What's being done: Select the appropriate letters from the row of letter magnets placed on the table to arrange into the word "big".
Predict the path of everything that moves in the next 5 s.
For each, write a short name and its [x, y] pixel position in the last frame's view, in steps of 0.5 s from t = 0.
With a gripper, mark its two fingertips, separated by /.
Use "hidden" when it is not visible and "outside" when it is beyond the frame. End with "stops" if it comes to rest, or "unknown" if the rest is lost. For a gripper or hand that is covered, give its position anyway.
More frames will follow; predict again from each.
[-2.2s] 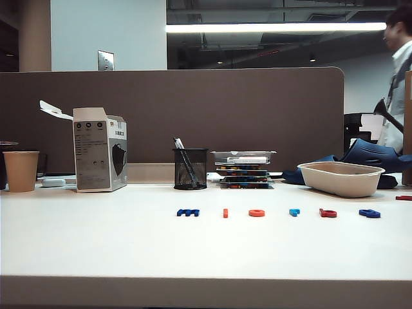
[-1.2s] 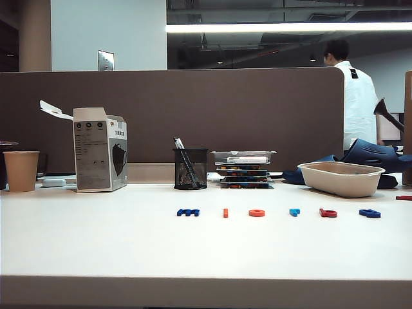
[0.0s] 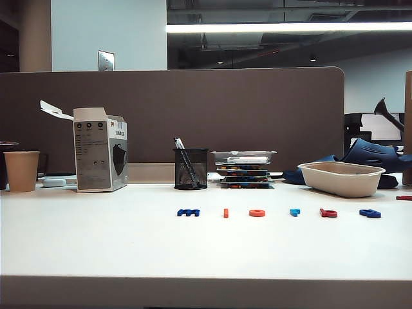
robot's right gripper: outside outside outside outside outside [356, 66]/[377, 73] [308, 157]/[334, 163] [313, 196]/[340, 202] [319, 208]/[347, 213] [317, 209]/[345, 213] [310, 212]/[336, 216]

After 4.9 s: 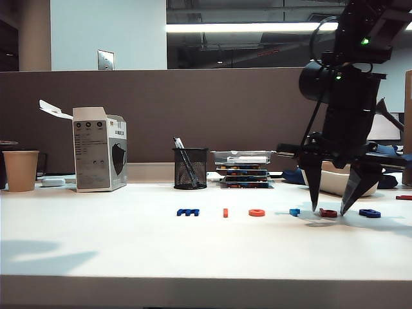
red letter b magnet: [328, 213] [327, 213] [326, 213] [327, 213] [325, 214] [300, 210] [249, 215] [206, 219] [198, 230] stops
robot's right gripper: [313, 211]/[339, 215] [310, 215]/[337, 218] [321, 217]/[335, 218] [322, 217]/[333, 218] [323, 215]/[334, 216] [294, 207]/[305, 208] [241, 212]/[252, 214] [199, 212]/[211, 215] [189, 227]/[212, 232] [181, 220]/[220, 228] [193, 176]/[227, 182]

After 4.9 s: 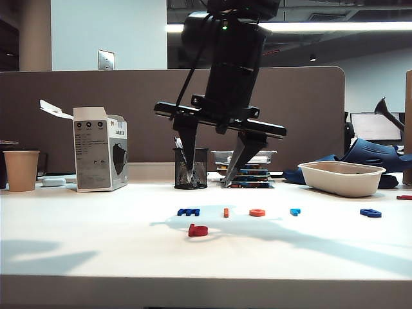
orange letter i magnet: [226, 213] [226, 213] [226, 213] [221, 213] [232, 202] [241, 220] [237, 232] stops
robot's right gripper: [192, 178]/[226, 184] [207, 189]/[238, 195] [207, 207]/[233, 211] [220, 214]/[221, 214] [230, 193]/[231, 194] [237, 216]/[239, 216] [233, 228]/[243, 228] [227, 214]/[244, 215] [314, 161]/[342, 161] [350, 179]/[384, 179] [356, 213]/[388, 213]

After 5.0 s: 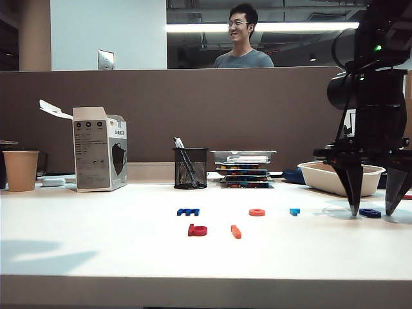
dark blue letter g magnet: [370, 213] [371, 213] [373, 213] [367, 202] [361, 188] [340, 183] [304, 192] [288, 203] [284, 217] [280, 230] [269, 232]
robot's right gripper: [356, 213]/[388, 213] [362, 214]/[381, 214] [366, 214]/[380, 214] [366, 214]/[380, 214] [358, 192]/[371, 193] [328, 177]/[343, 179] [277, 180]/[292, 181] [282, 216]/[298, 217] [268, 228]/[285, 229] [270, 231]/[287, 232] [258, 228]/[289, 230]

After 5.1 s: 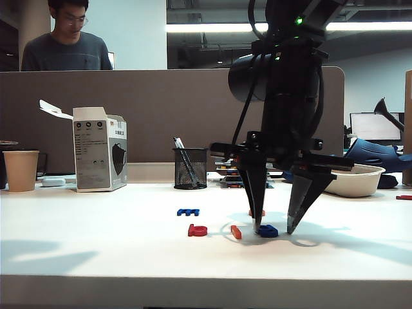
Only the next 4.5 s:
robot's right gripper: [258, 228]/[289, 230] [254, 197]/[284, 201] [271, 97]/[271, 97] [379, 11]/[379, 11] outside outside outside outside outside outside

